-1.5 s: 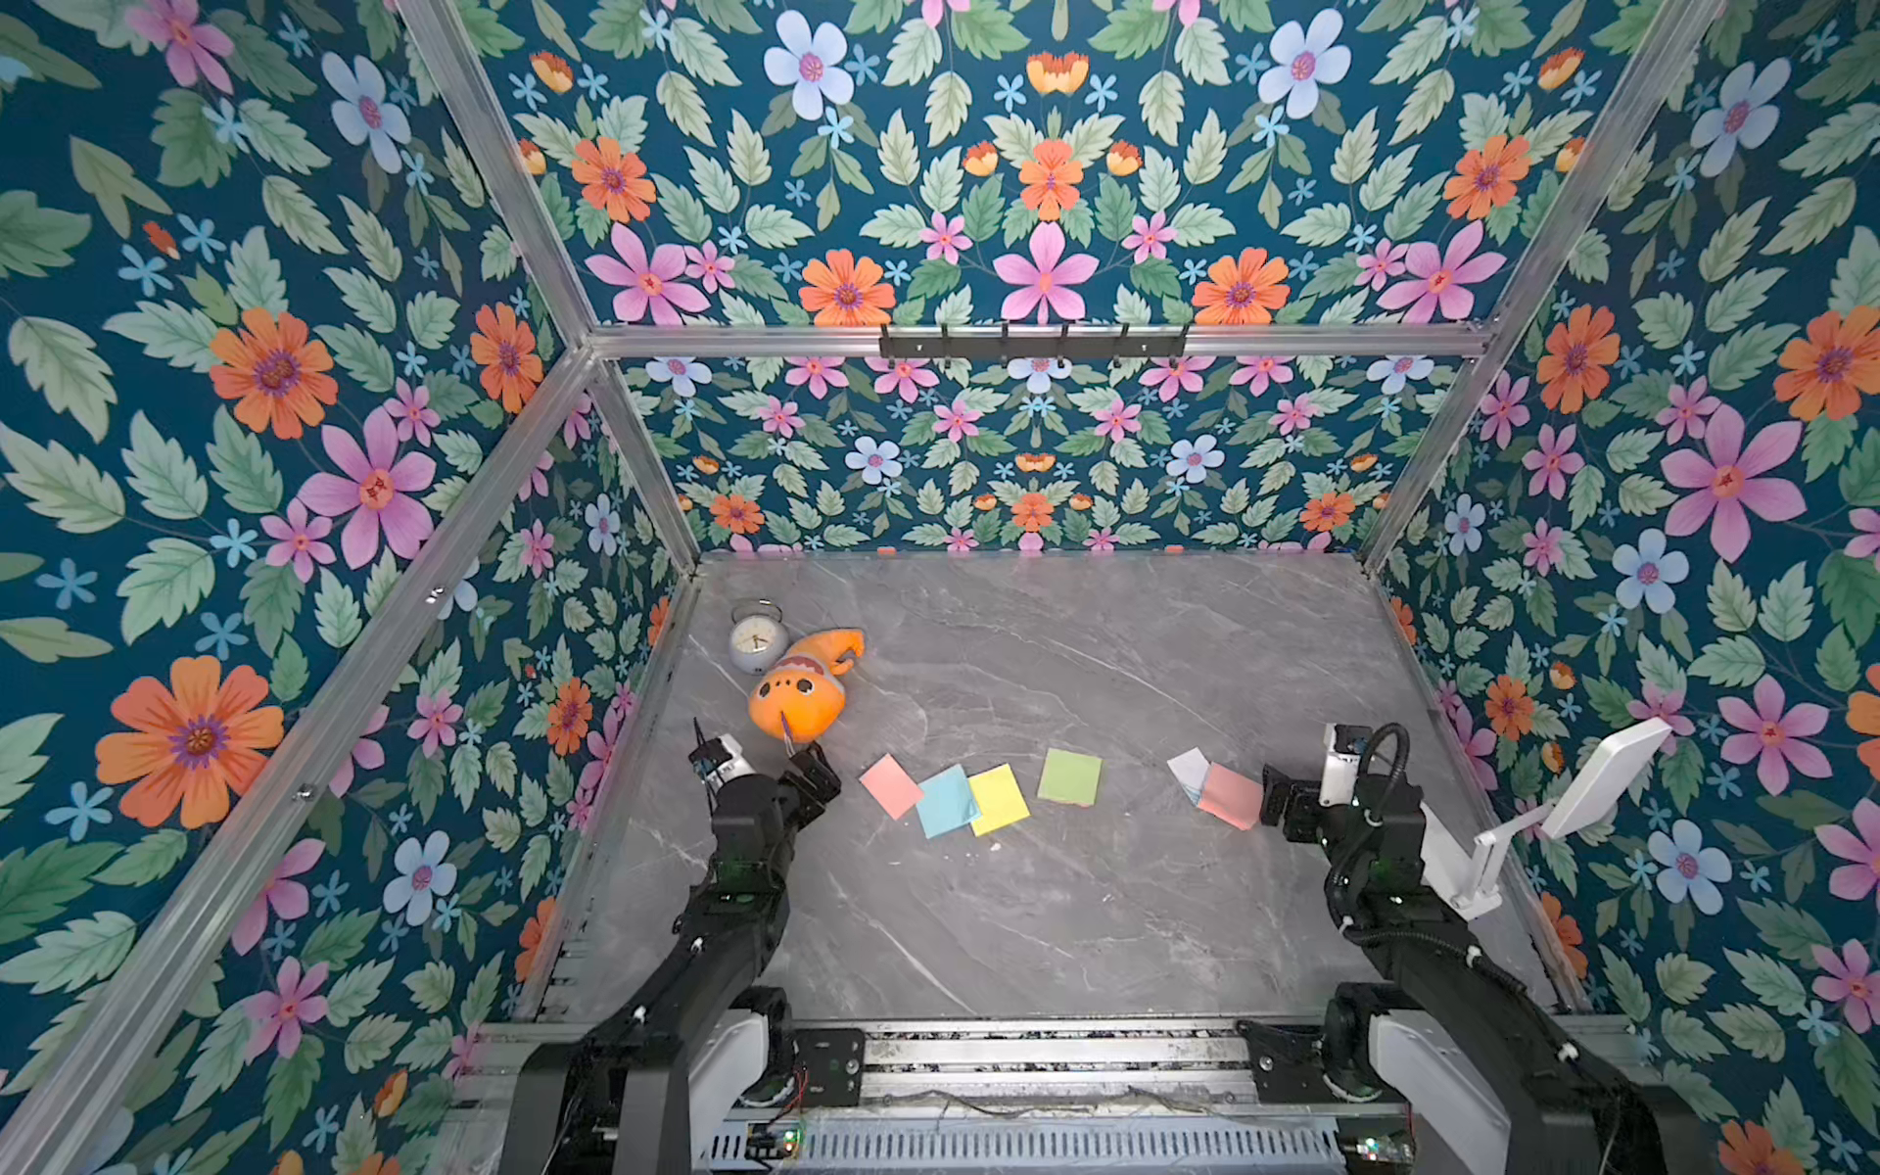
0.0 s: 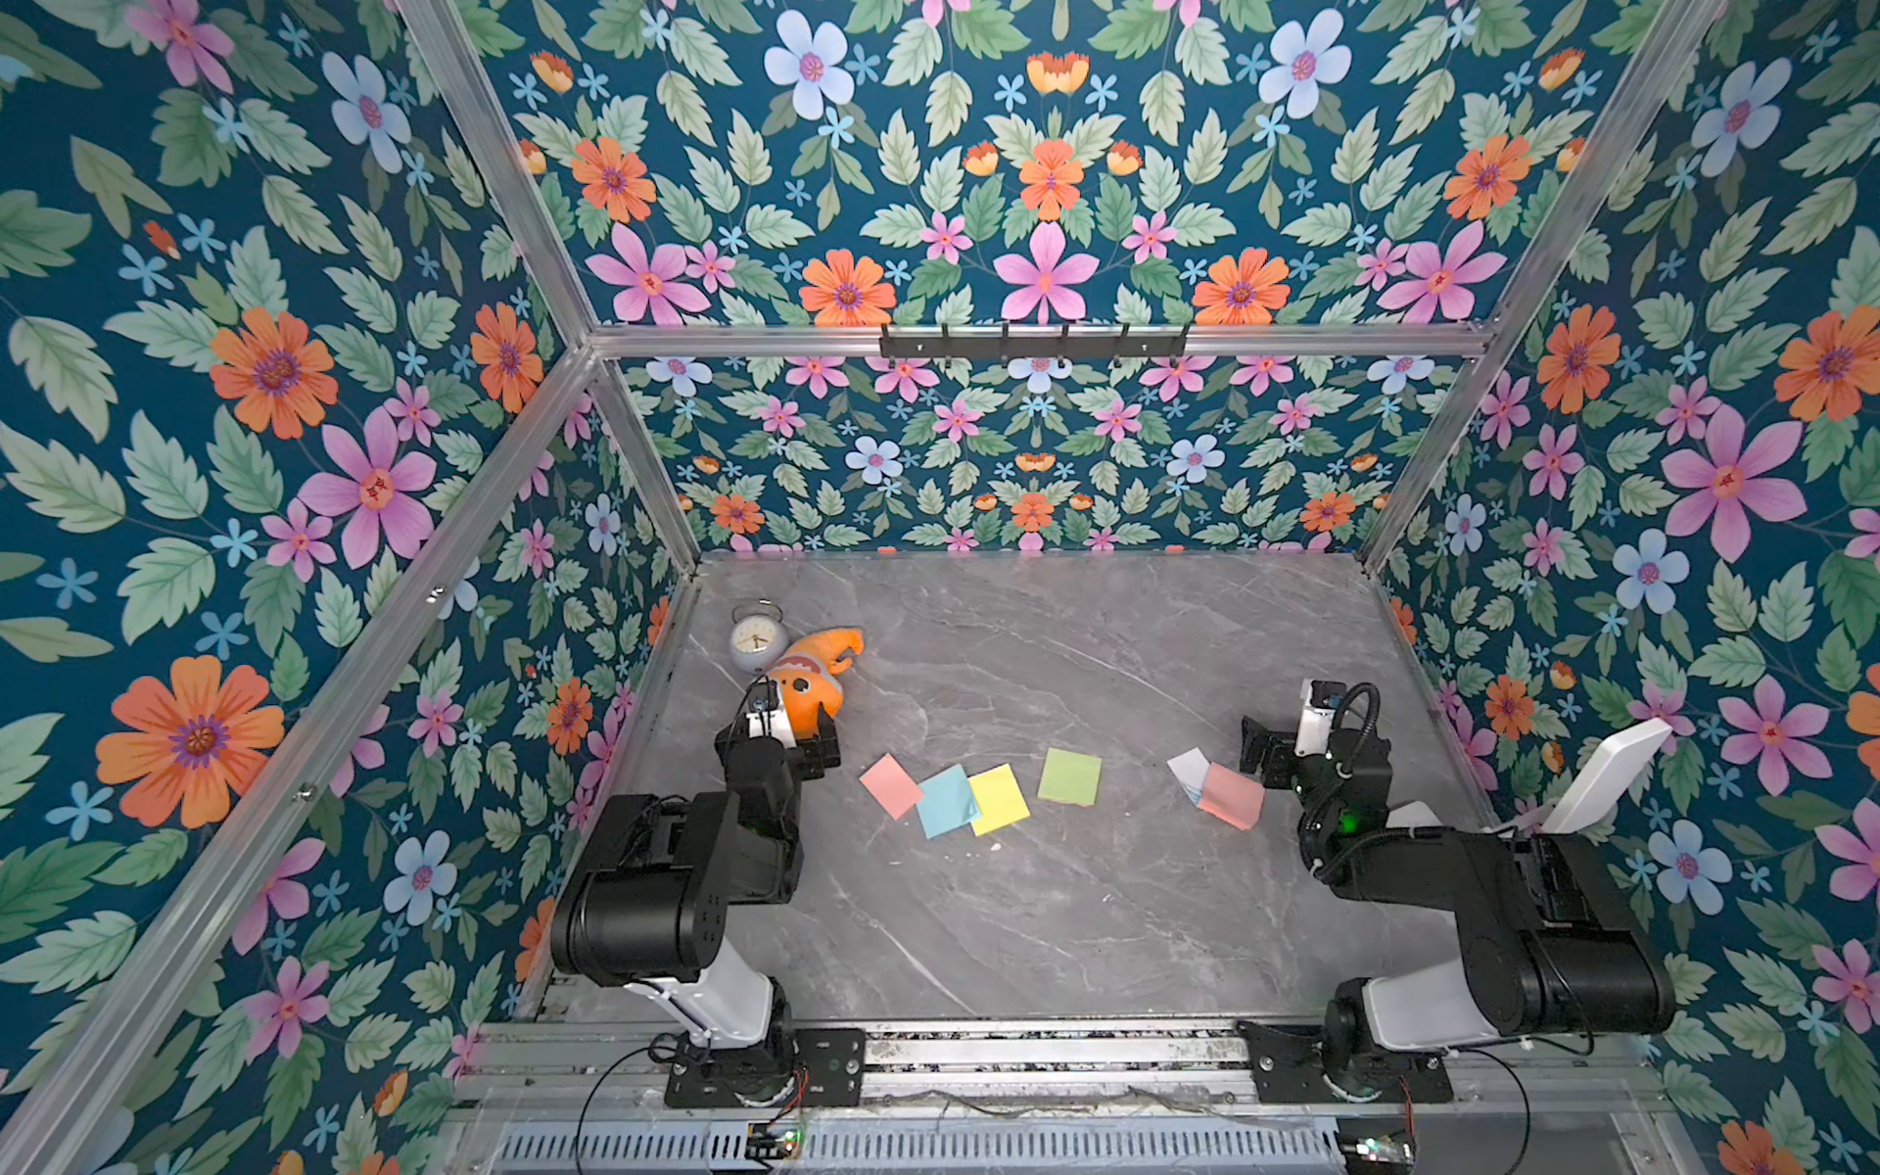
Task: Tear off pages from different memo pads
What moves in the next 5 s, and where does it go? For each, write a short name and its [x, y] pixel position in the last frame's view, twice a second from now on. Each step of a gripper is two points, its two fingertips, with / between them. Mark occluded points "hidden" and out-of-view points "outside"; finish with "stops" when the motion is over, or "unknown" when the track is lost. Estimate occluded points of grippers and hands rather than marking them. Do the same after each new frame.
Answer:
pink memo pad: [1231, 796] [1231, 796] [1231, 796] [1231, 796] [1231, 796] [1224, 795] [1184, 790] [1137, 787] stops
pale blue memo pad: [1193, 773] [1193, 773] [1193, 773] [1193, 773] hidden [1189, 773] [1166, 773] [1125, 773] stops
robot's left gripper: [744, 717]/[814, 708] [743, 716]/[813, 708] [740, 662]/[816, 646] [830, 681]/[881, 665] [978, 731]/[1023, 734] [1052, 743]/[1094, 751] [1057, 744]/[1099, 753] [1077, 754]/[1112, 762] [1094, 779]/[1117, 784] [1099, 784]/[1118, 789] [1064, 745]/[1089, 748]
robot's right gripper: [1245, 717]/[1313, 719] [1243, 717]/[1311, 719] [1258, 670]/[1330, 688] [1192, 734]/[1225, 751] [1163, 766]/[1198, 780] [1234, 769]/[1277, 795] [1161, 758]/[1199, 776] [1156, 782]/[1190, 804] [1142, 795]/[1159, 822] [1146, 794]/[1156, 810] [1156, 789]/[1157, 790]

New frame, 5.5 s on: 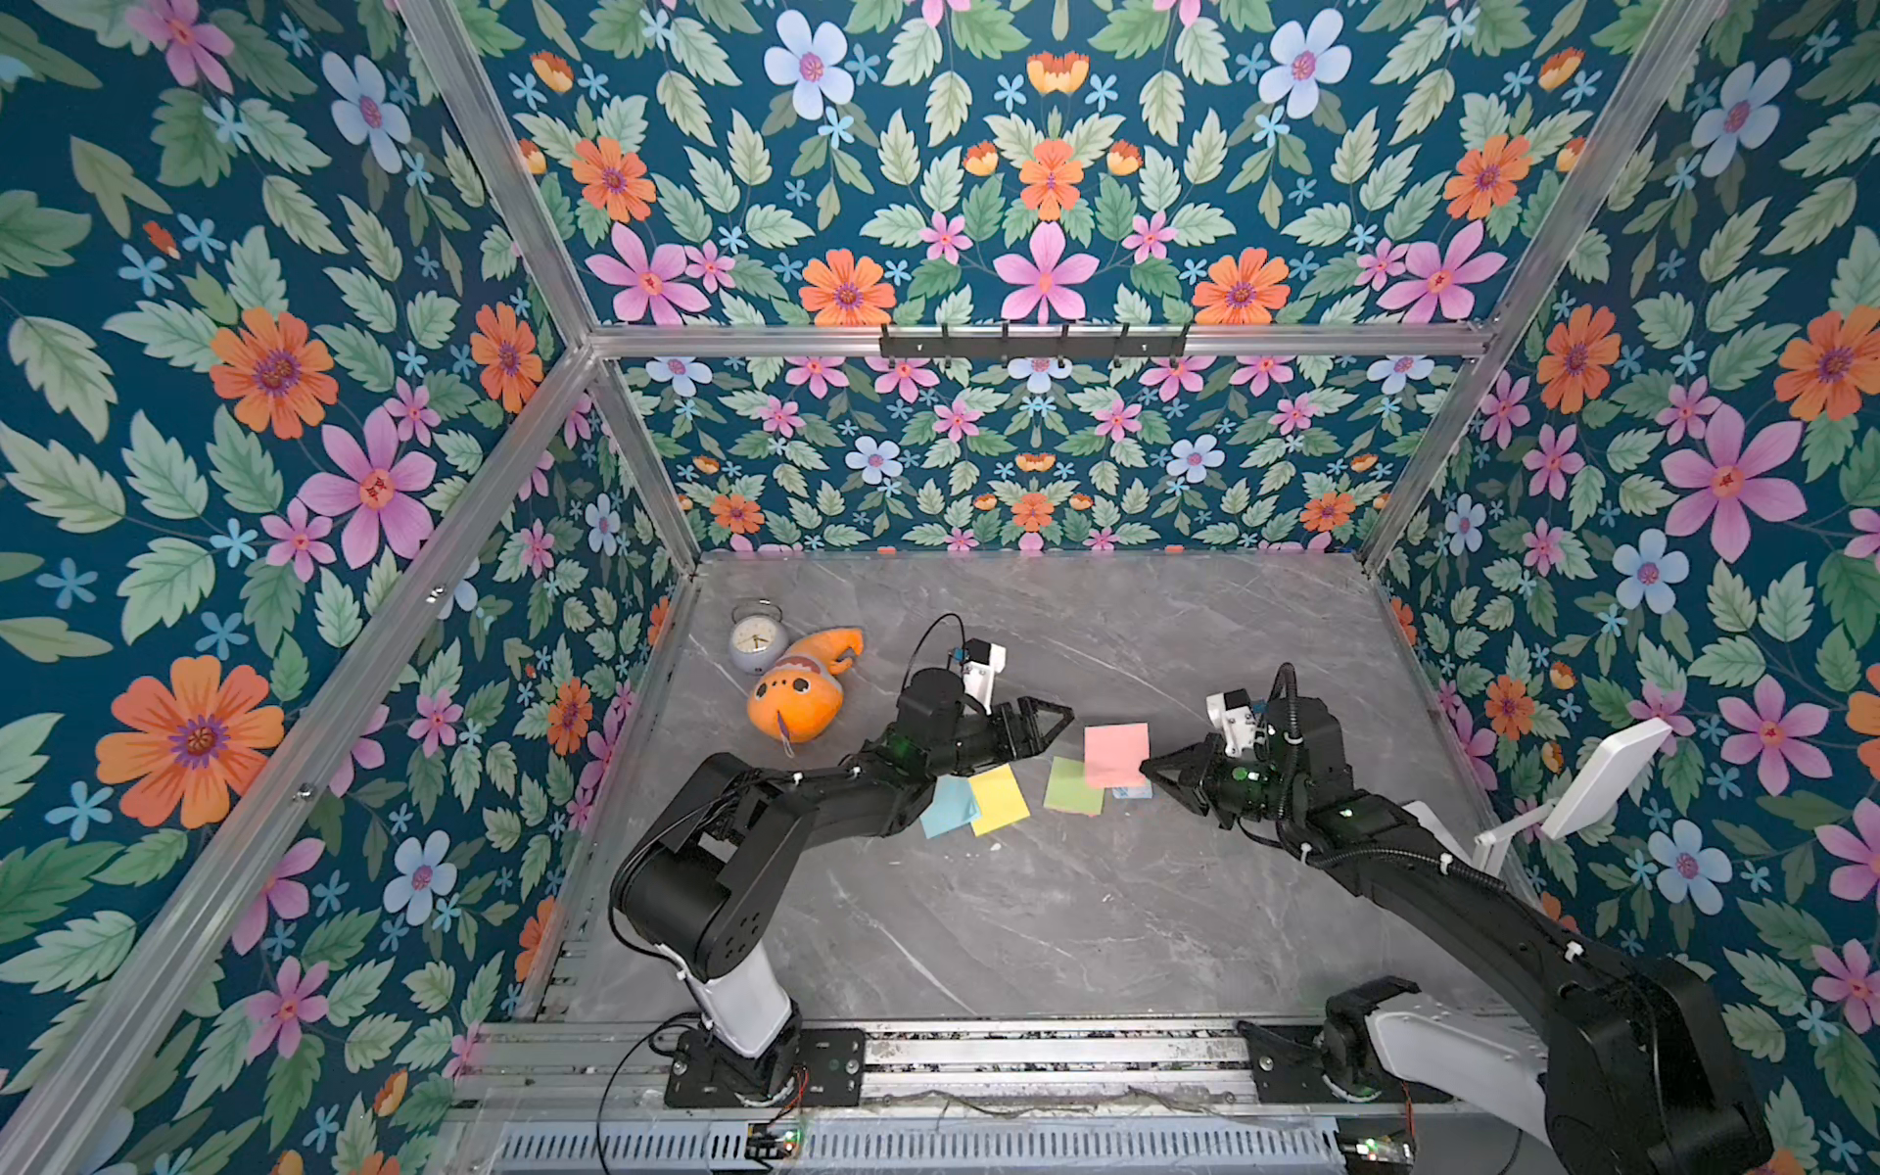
pink memo pad: [1116, 755] [1090, 755] [1086, 755] [1079, 757] [1068, 760] [1071, 776] stops
robot's left gripper: [1038, 722]/[1070, 714] [1054, 720]/[1068, 715] [1061, 724]/[1068, 721] [1061, 716]/[1061, 716] [1049, 726]/[1049, 726] [1060, 742]/[1060, 742] [1066, 747]/[1066, 747] stops
robot's right gripper: [1139, 765]/[1139, 766] [1117, 763]/[1117, 763] [1113, 765]/[1114, 765] [1111, 759]/[1115, 770] [1078, 797]/[1103, 787] [1074, 803]/[1098, 788] [1062, 803]/[1087, 785] [1066, 799]/[1089, 783] [1064, 803]/[1088, 786] [1062, 795]/[1080, 782] [1081, 768]/[1082, 768]

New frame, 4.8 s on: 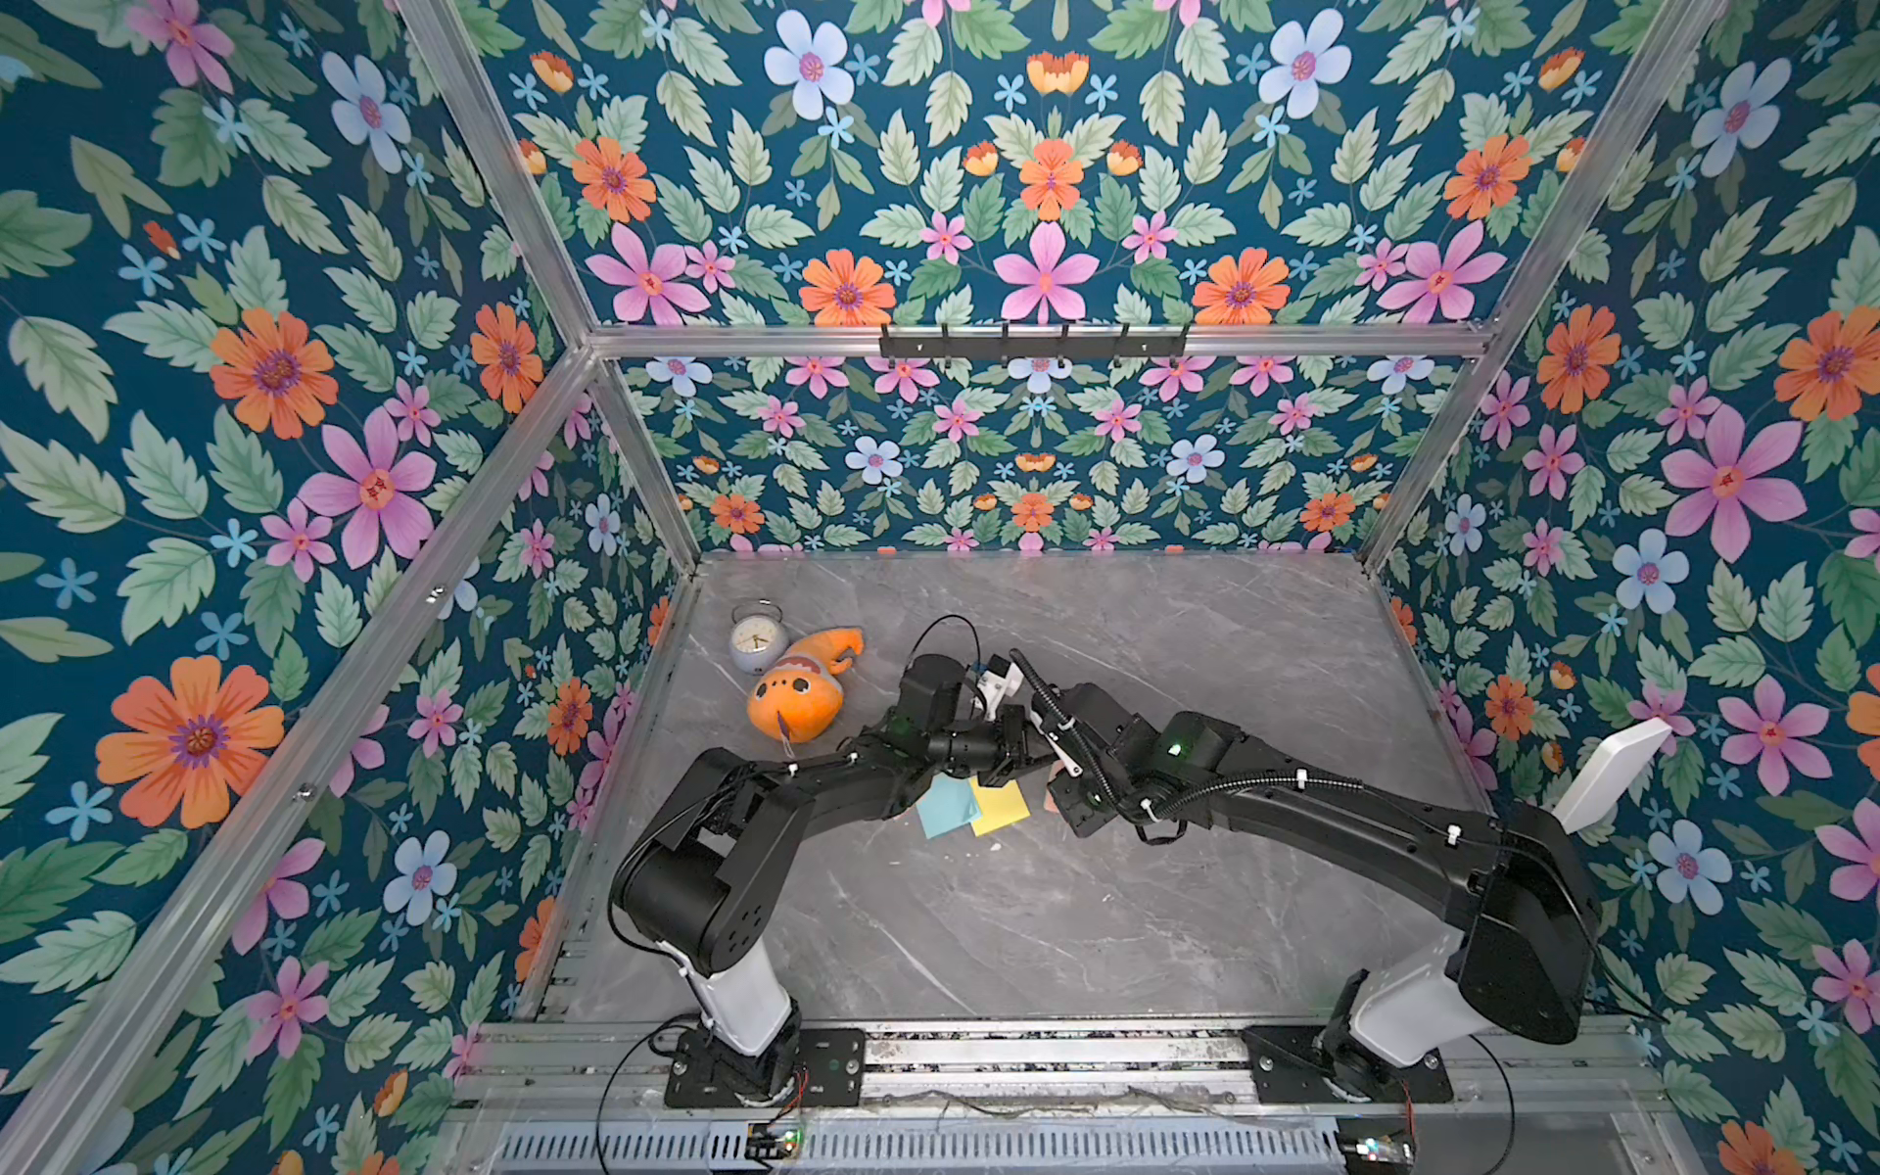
robot's left gripper: [1070, 750]/[1070, 750] [1073, 756]/[1073, 756] [1075, 752]/[1075, 752] [1062, 747]/[1062, 747] [1068, 752]/[1068, 752] [1073, 754]/[1073, 754] [1065, 748]/[1071, 742] [1002, 749]/[1031, 749] [1046, 753]/[1068, 764] [1069, 762]/[1072, 763] [1073, 767]/[1073, 767]
robot's right gripper: [1067, 790]/[1075, 784] [1084, 764]/[1084, 764] [1079, 763]/[1091, 755] [1094, 797]/[1120, 779] [1081, 799]/[1098, 787] [1077, 787]/[1085, 779] [1090, 765]/[1090, 765] [1102, 740]/[1102, 740] [1092, 749]/[1092, 748] [1090, 757]/[1090, 756] [1115, 732]/[1115, 732]

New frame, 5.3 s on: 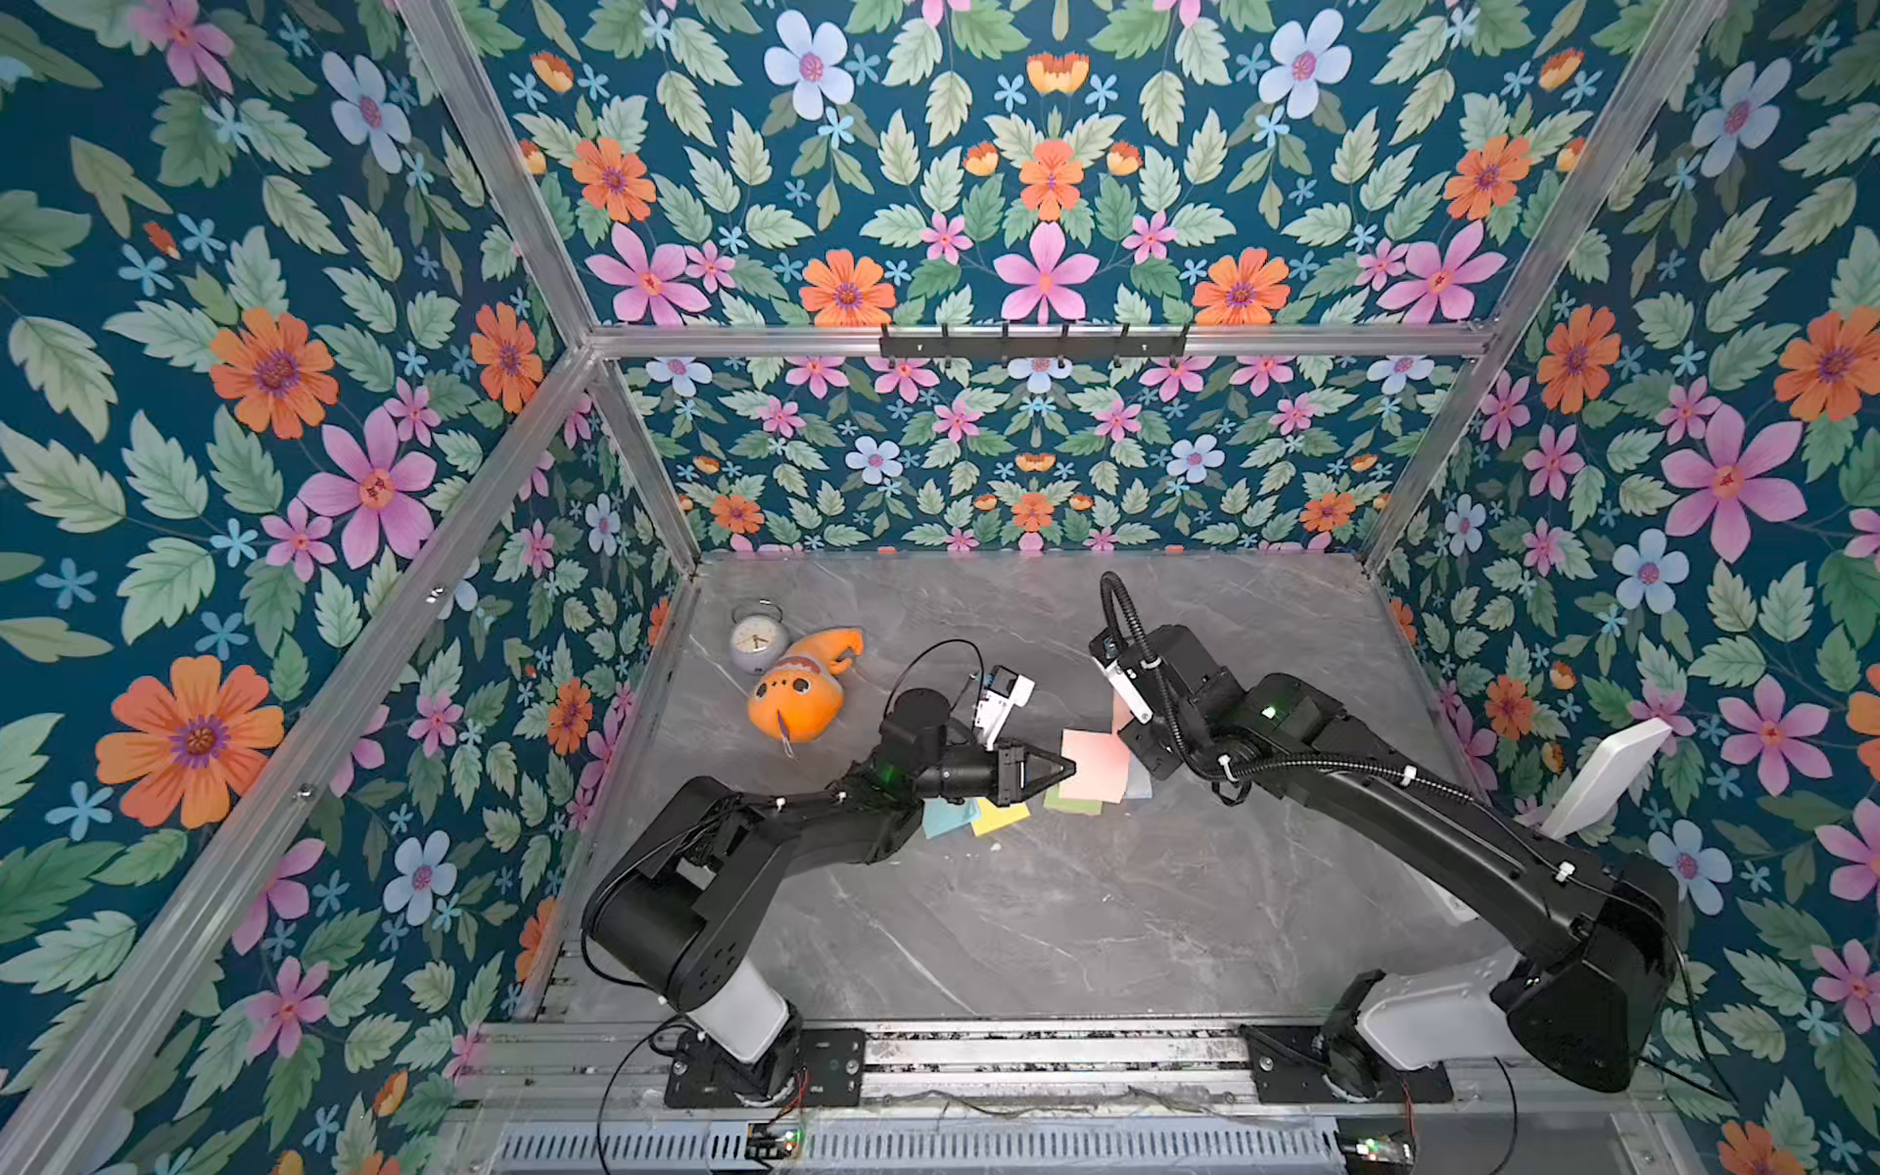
pink memo pad: [1096, 767] [1119, 767] [1131, 775] [1139, 746] [1143, 699] stops
robot's left gripper: [1073, 766]/[1073, 766] [1100, 767]/[1100, 767] [1115, 776]/[1115, 776] [1117, 744]/[1117, 744] [1140, 693]/[1140, 693] [1141, 698]/[1141, 698] [1101, 694]/[1119, 691] [1097, 763]/[1109, 762] [1106, 786]/[1114, 786] [1110, 789]/[1112, 789] [1079, 754]/[1092, 752]
robot's right gripper: [1149, 711]/[1149, 711] [1230, 681]/[1230, 681] [1235, 674]/[1235, 674] [1214, 683]/[1244, 677] [1233, 697]/[1267, 698] [1224, 713]/[1256, 716] [1202, 726]/[1232, 733] [1145, 759]/[1165, 768] [1133, 780]/[1150, 789] [1132, 782]/[1137, 785] [1138, 769]/[1138, 769]

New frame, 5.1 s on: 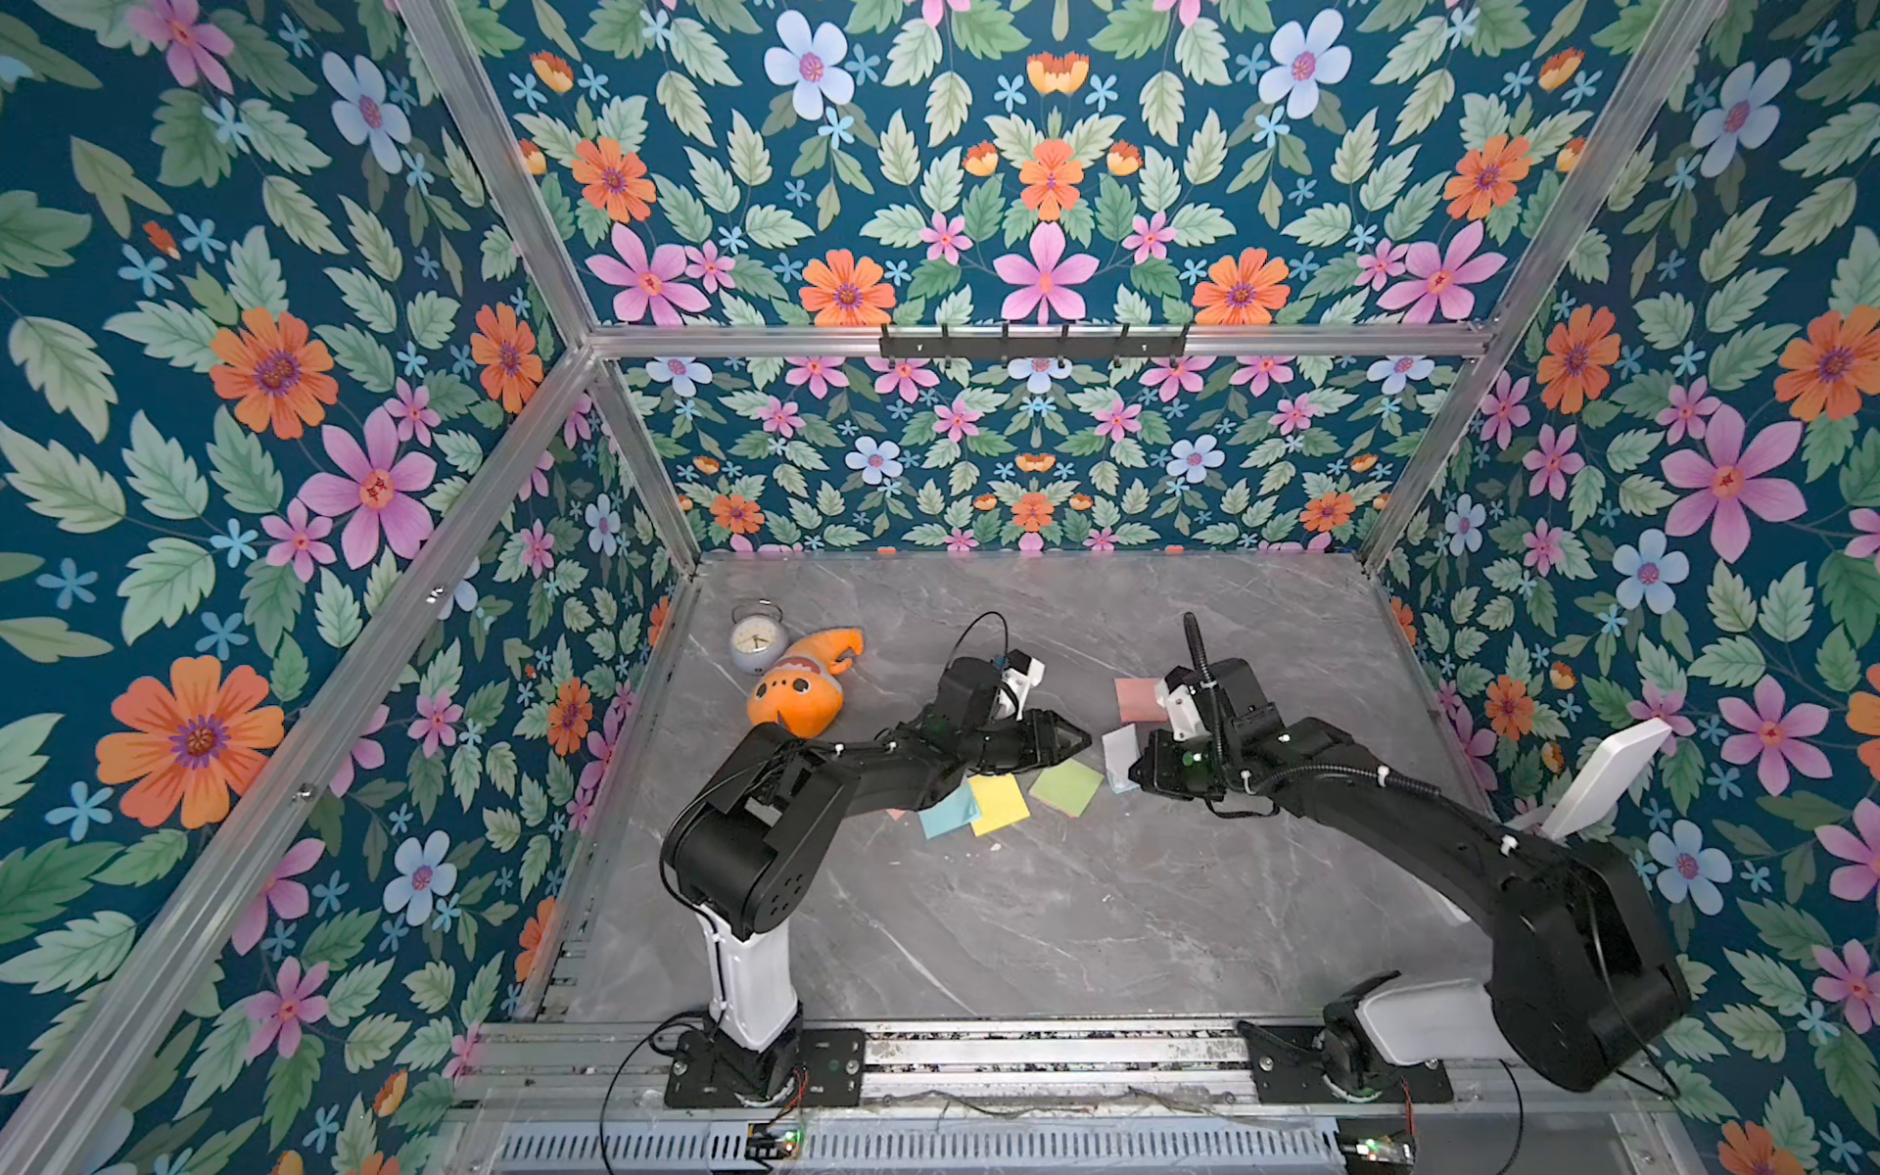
pale blue memo pad: [1122, 758] [1100, 755] [1090, 746] [1075, 742] hidden hidden hidden hidden [1106, 737] [1108, 723] [1108, 708]
robot's left gripper: [1074, 745]/[1091, 740] [1077, 729]/[1093, 723] [1089, 716]/[1092, 714] [1077, 690]/[1077, 690] [1067, 731]/[1067, 731] [1065, 734]/[1065, 734] [1064, 740]/[1064, 740] [1059, 727]/[1065, 721] [1041, 716]/[1059, 696] [1079, 699]/[1087, 687] [1092, 687]/[1094, 683]
robot's right gripper: [1128, 772]/[1128, 772] [1110, 767]/[1111, 767] [1098, 764]/[1100, 764] [1084, 785]/[1108, 780] [1059, 773]/[1087, 744] [1041, 785]/[1067, 752] [1048, 768]/[1067, 746] [1069, 748]/[1069, 748] [1107, 736]/[1107, 736] [1102, 710]/[1103, 711] [1102, 703]/[1104, 706]

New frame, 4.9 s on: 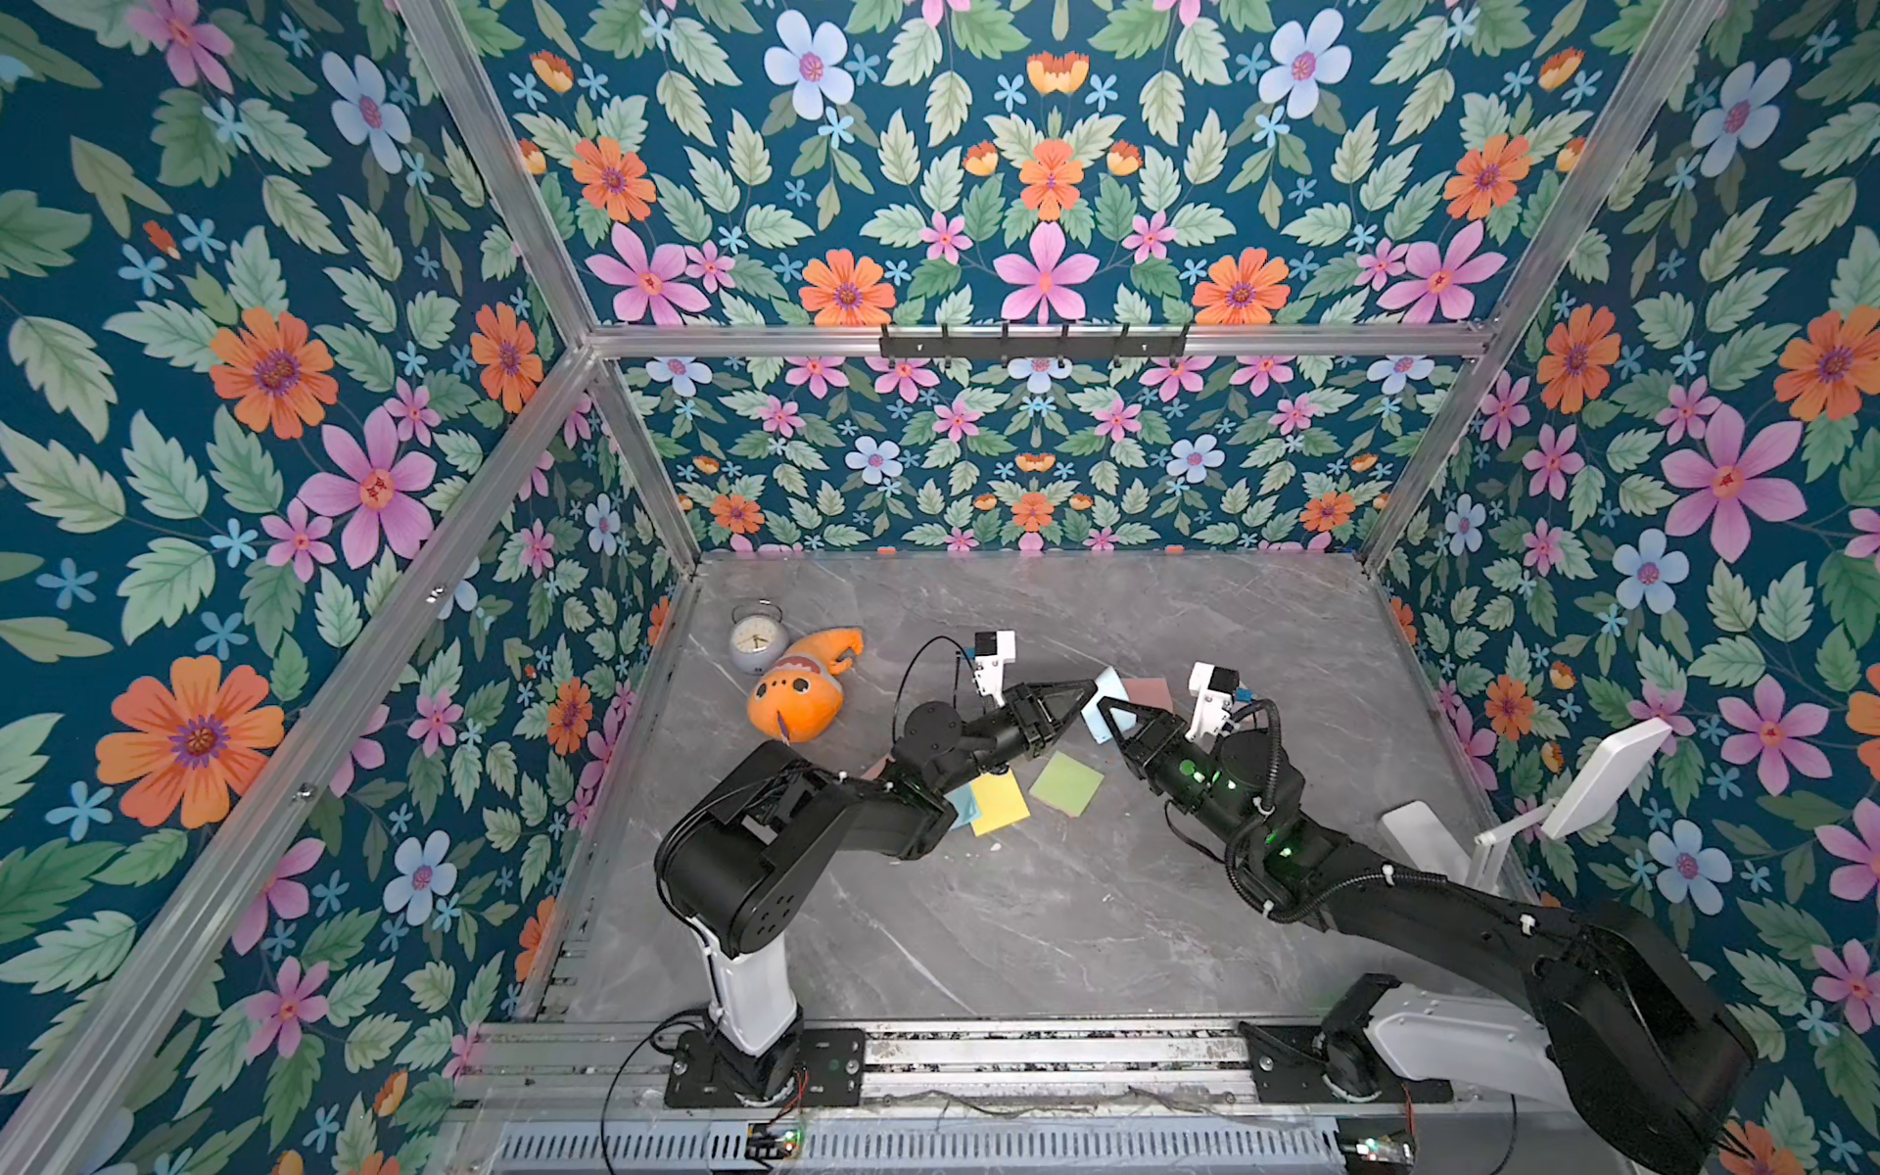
pale blue memo pad: [1108, 705] [1105, 711] [1101, 709] [1090, 711] [1058, 717] [1063, 749] [1072, 755] stops
robot's left gripper: [1092, 686]/[1093, 684] [1088, 694]/[1092, 681] [1080, 673]/[1081, 670] [1082, 674]/[1082, 674] [1052, 686]/[1052, 686] [1062, 713]/[1062, 713] [1072, 718]/[1072, 718] [1076, 720]/[1076, 720] stops
robot's right gripper: [1102, 702]/[1103, 705] [1099, 699]/[1100, 701] [1097, 709]/[1098, 712] [1092, 707]/[1097, 718] [1105, 722]/[1127, 728] [1087, 790]/[1116, 768] [1071, 791]/[1095, 768] stops

